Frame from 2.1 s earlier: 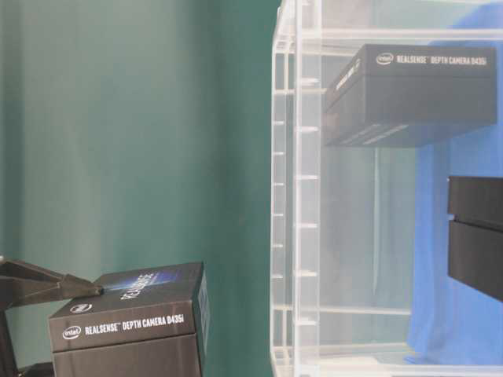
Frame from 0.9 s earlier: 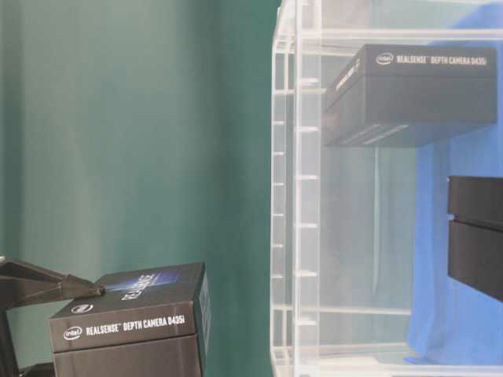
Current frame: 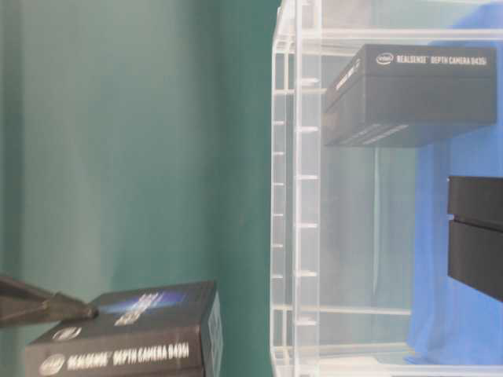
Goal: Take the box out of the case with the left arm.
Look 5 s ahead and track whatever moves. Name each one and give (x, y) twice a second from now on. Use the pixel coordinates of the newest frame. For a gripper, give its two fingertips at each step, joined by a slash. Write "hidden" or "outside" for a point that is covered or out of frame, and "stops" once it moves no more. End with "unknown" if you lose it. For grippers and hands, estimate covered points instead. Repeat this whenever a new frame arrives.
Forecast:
black RealSense camera box: (127, 350) (148, 368) (188, 375) (304, 375) hidden hidden hidden hidden hidden hidden hidden

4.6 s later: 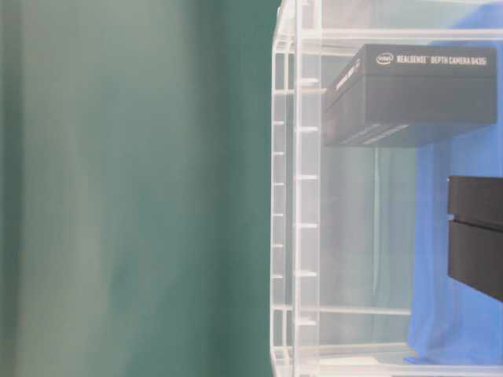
black two-finger gripper: outside outside outside outside outside outside (211, 274)/(222, 339) (213, 161)/(227, 240) (246, 81)/(259, 161) (250, 69)/(263, 149) (255, 57)/(267, 137)

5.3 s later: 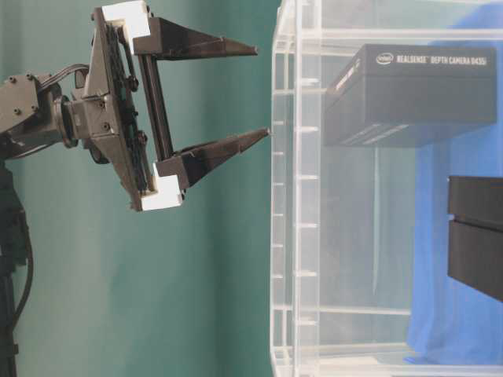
black RealSense camera box: (409, 96) (409, 96) (409, 96) (409, 96) (409, 96) (409, 96) (409, 97) (409, 98) (409, 101) (409, 102) (352, 102)
black two-finger gripper: (257, 50)/(270, 131) (258, 51)/(270, 132) (275, 59)/(286, 141) (313, 66)/(322, 148) (324, 64)/(335, 145) (338, 63)/(350, 144) (356, 64)/(367, 145) (363, 64)/(376, 146) (366, 71)/(377, 145) (366, 73)/(376, 145) (309, 73)/(320, 146)

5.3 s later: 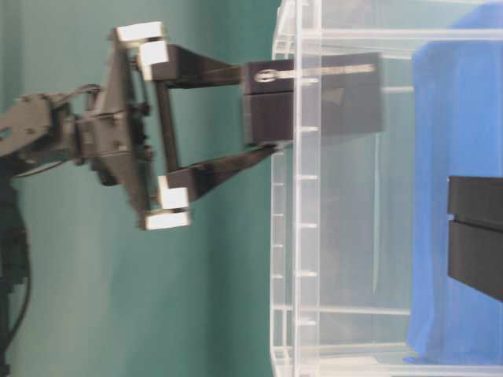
black RealSense camera box: (310, 102) (202, 106) (181, 109) (180, 109) (181, 110) (170, 89) (145, 51) (177, 33) (321, 42) (465, 51) (470, 41)
black two-finger gripper: (267, 74)/(279, 147) (179, 79)/(191, 153) (160, 82)/(172, 158) (160, 82)/(172, 158) (160, 82)/(172, 159) (149, 55)/(162, 146) (123, 6)/(141, 123) (146, 0)/(167, 110) (322, 0)/(335, 110) (498, 0)/(501, 110) (501, 0)/(501, 86)

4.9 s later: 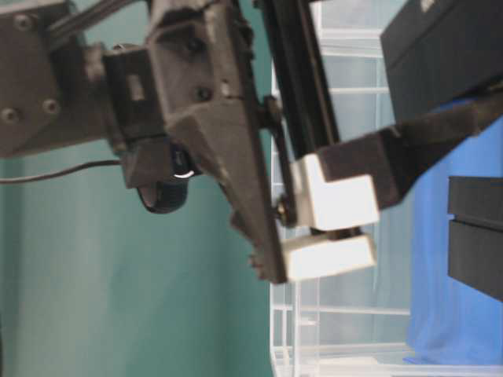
black RealSense camera box: (468, 41) (477, 39) (484, 48) (488, 50) stops
black two-finger gripper: (501, 0)/(501, 88) (501, 0)/(501, 76) (501, 0)/(501, 87) (501, 0)/(501, 89) (501, 0)/(501, 101) (394, 0)/(416, 113) (337, 19)/(367, 159) (319, 235)/(343, 299) outside outside outside

